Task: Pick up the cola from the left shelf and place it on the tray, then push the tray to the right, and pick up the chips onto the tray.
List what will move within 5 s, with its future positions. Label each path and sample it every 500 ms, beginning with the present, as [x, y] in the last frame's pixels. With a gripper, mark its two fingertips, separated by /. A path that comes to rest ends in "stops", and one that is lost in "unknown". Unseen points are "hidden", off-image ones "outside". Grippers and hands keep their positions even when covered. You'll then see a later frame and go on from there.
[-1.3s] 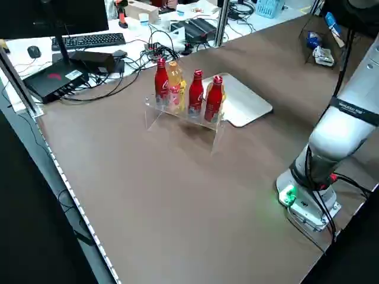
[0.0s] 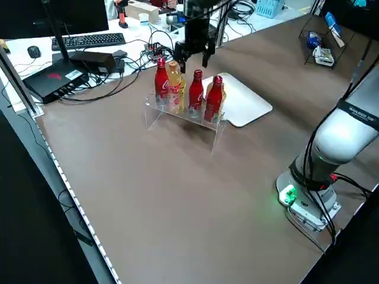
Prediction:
red cola bottle: [196, 93] [196, 94] [195, 94] [195, 91] [194, 77] [193, 63] [204, 58] [224, 62] [230, 76] [228, 79] [228, 80]
small teal chips pack: hidden hidden hidden hidden hidden hidden hidden [314, 2] [303, 8] [298, 12] hidden
left gripper: [183, 72]/[205, 66] [187, 74]/[204, 71] [191, 76]/[204, 76] [194, 75]/[203, 78] [195, 61]/[203, 63] [196, 46]/[204, 48] [206, 41]/[214, 43] [224, 46]/[230, 48] [230, 60]/[236, 61] [223, 62]/[235, 59] [215, 75]/[225, 71]

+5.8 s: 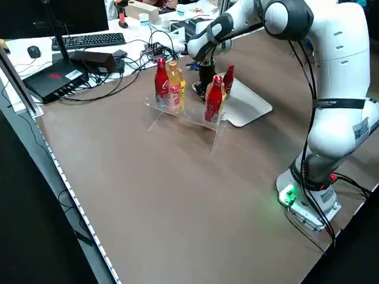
red cola bottle: [228, 80] [228, 80] [238, 78] [250, 75] [262, 73] [273, 70] [285, 67] stops
white rectangular tray: [232, 99] [232, 99] [243, 96] [256, 92] [267, 89] [277, 86] [286, 83] stops
left gripper: [202, 98]/[206, 96] [203, 98]/[207, 96] [214, 96]/[219, 94] [229, 92]/[233, 90] [240, 89]/[244, 87] [250, 85]/[254, 83] [259, 81]/[264, 79] [241, 55]/[252, 52] [224, 33]/[240, 30] outside outside
right gripper: outside outside outside outside outside outside [286, 54]/[294, 54] [285, 54]/[295, 54] [287, 50]/[297, 49] [295, 32]/[305, 31] [303, 15]/[312, 15]

